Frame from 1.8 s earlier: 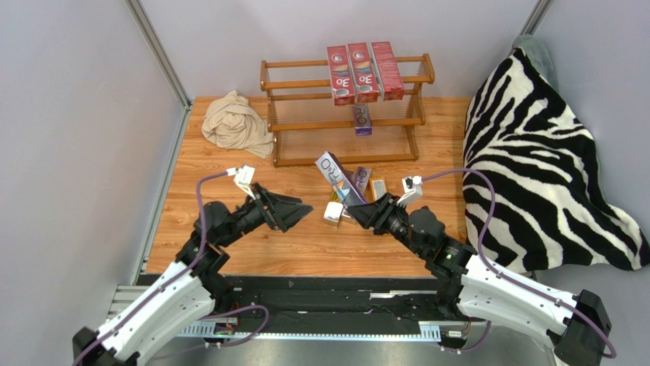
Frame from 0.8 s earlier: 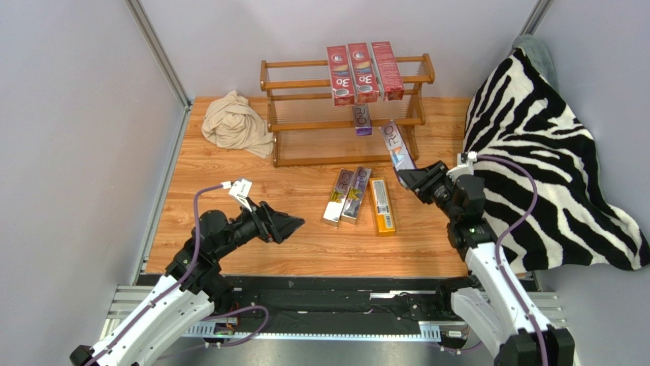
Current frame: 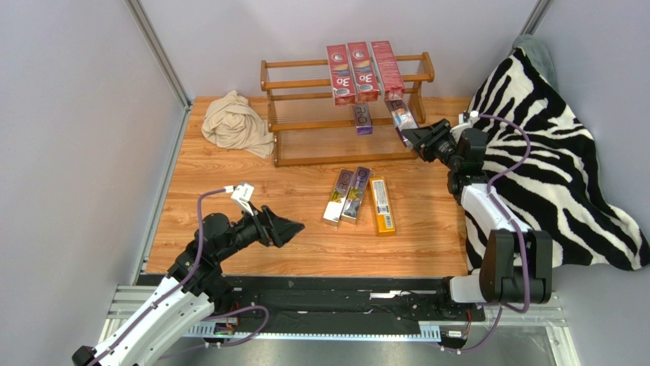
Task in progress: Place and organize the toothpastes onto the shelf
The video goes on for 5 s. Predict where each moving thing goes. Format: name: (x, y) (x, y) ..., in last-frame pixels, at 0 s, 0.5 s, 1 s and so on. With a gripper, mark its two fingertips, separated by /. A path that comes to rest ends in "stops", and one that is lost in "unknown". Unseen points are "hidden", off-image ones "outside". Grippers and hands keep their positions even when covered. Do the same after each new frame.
white and purple toothpaste box: (404, 122) (400, 114) (382, 108) stops
robot's right gripper: (404, 131)/(406, 137) (400, 120)/(400, 127) (384, 114)/(384, 121) (383, 115)/(383, 122) (379, 112)/(379, 127) (380, 115)/(380, 133) (387, 127)/(385, 144) (394, 160)/(408, 175) (380, 210)/(404, 218) (375, 218)/(399, 224) (371, 221)/(393, 224)

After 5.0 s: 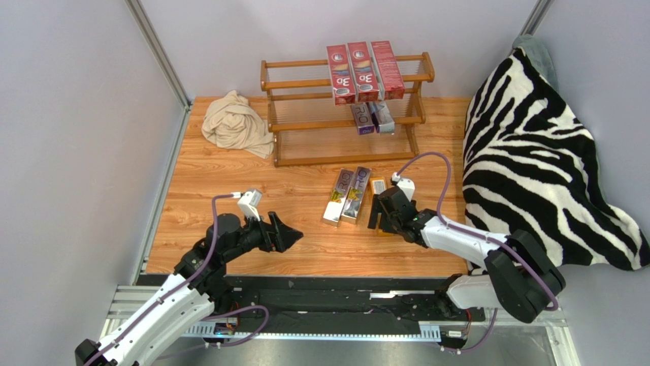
orange toothpaste box: (382, 206) (384, 207) (364, 203) (339, 212) (334, 214) (329, 215) (320, 209) (316, 198) (323, 196) stops
robot's left gripper: (284, 230)/(301, 233) (284, 230)/(301, 233) (294, 225)/(310, 226) (313, 216)/(329, 218) (325, 216)/(339, 217) (332, 212)/(339, 213) (322, 205)/(327, 210) (320, 185)/(323, 194) (329, 184)/(330, 192) stops
robot's right gripper: (371, 221)/(393, 225) (379, 222)/(390, 224) (367, 226)/(379, 224) (342, 241)/(354, 236) (337, 247)/(348, 240) (332, 245)/(348, 235) (338, 238)/(360, 224) (334, 238)/(349, 223) (329, 235)/(339, 224) (337, 230)/(343, 223) (337, 230)/(342, 225)

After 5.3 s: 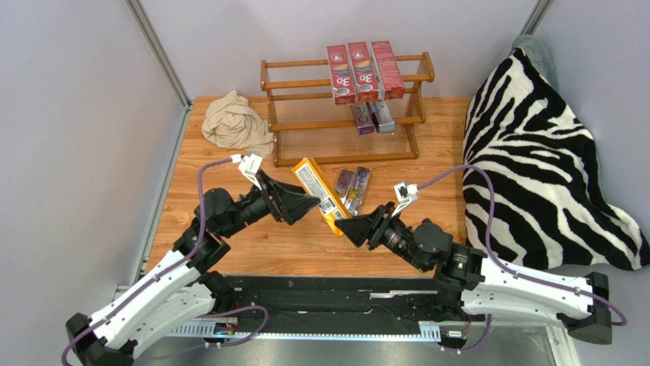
orange toothpaste box: (322, 196) (324, 191) (348, 182) (362, 164) (366, 148) (368, 140) stops
robot's left gripper: (306, 189)/(319, 198) (270, 210)/(289, 214) (271, 217)/(290, 221) (272, 222)/(292, 225) (273, 224)/(292, 227) (274, 225)/(292, 228) (277, 225)/(295, 229) (277, 225)/(294, 229) (277, 226)/(295, 230) (282, 229)/(302, 231) (305, 200)/(328, 201)
robot's right gripper: (337, 222)/(344, 220) (336, 210)/(344, 212) (359, 194)/(365, 199) (369, 174)/(373, 180) (371, 155)/(373, 162) (374, 145)/(374, 153) (374, 143)/(374, 151) (371, 141)/(373, 157) (371, 147)/(377, 167) (373, 163)/(383, 181) (376, 182)/(390, 198)

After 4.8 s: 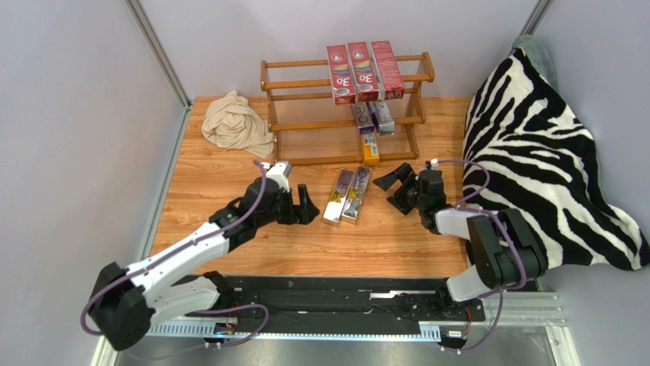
silver and orange toothpaste box: (338, 197) (338, 197) (338, 197) (338, 196) (333, 193) (322, 195) (319, 205) (324, 219) (324, 225) (325, 228) (325, 232)
robot's left gripper: (295, 210)/(318, 211) (319, 194)/(342, 196) (325, 201)/(346, 203) (326, 199)/(343, 199) (323, 196)/(342, 194) (312, 203)/(325, 202) (309, 218)/(319, 217) (311, 226)/(321, 227) (310, 231)/(320, 233) (311, 234)/(323, 237) (302, 225)/(324, 230)
robot's right gripper: (375, 180)/(387, 197) (384, 183)/(399, 196) (386, 195)/(402, 208) (386, 198)/(402, 210) (385, 201)/(401, 214) (384, 203)/(400, 214) (368, 214)/(385, 223) (339, 221)/(355, 228) (326, 212)/(339, 220) (322, 210)/(330, 216) (326, 215)/(332, 217)

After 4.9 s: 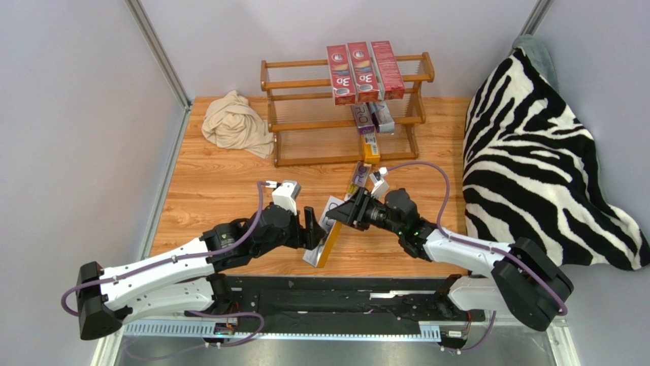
silver and orange toothpaste box: (325, 232) (325, 235) (329, 241) (330, 233) (332, 194) (335, 178) (338, 176) (337, 178) (342, 183) (374, 179) (391, 181)
robot's left gripper: (302, 226)/(324, 231) (313, 222)/(326, 231) (329, 233)/(332, 241) (329, 227)/(332, 232) (327, 195)/(332, 199) (333, 168)/(335, 174) (338, 168)/(338, 173) (337, 166)/(339, 173) (302, 175)/(318, 183) (287, 187)/(305, 193) (285, 188)/(304, 195)
robot's right gripper: (326, 214)/(332, 217) (325, 217)/(329, 215) (323, 224)/(325, 220) (323, 222)/(329, 214) (345, 216)/(353, 203) (350, 215)/(355, 203) (349, 211)/(348, 204) (348, 210)/(348, 205) (347, 211)/(351, 210) (371, 204)/(376, 207) (389, 201)/(393, 206)

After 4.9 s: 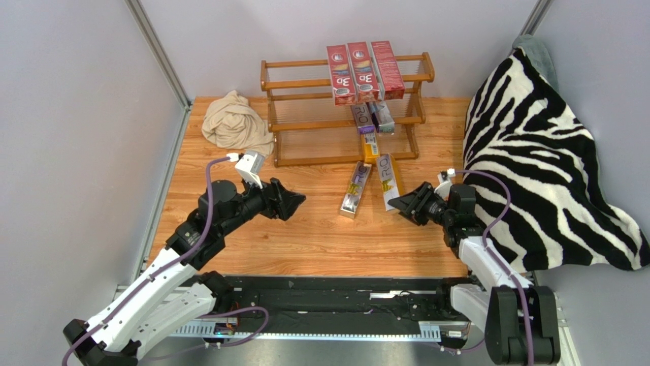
silver and orange toothpaste box: (390, 183) (403, 164) (401, 153) (396, 138) (389, 134) (387, 139) stops
robot's left gripper: (285, 188)/(304, 195) (283, 190)/(302, 197) (277, 195)/(296, 203) (275, 204)/(293, 211) (273, 211)/(291, 217) (273, 216)/(290, 221) (272, 219)/(289, 224) (274, 220)/(292, 225) (302, 205)/(323, 210) (342, 193)/(364, 200) (345, 200)/(363, 206)
robot's right gripper: (389, 201)/(393, 206) (402, 181)/(406, 187) (402, 164)/(404, 172) (399, 146)/(401, 154) (390, 141)/(392, 148) (385, 145)/(388, 153) (383, 150)/(390, 166) (383, 160)/(390, 177) (387, 169)/(396, 185) (395, 180)/(409, 193) (394, 188)/(410, 201)

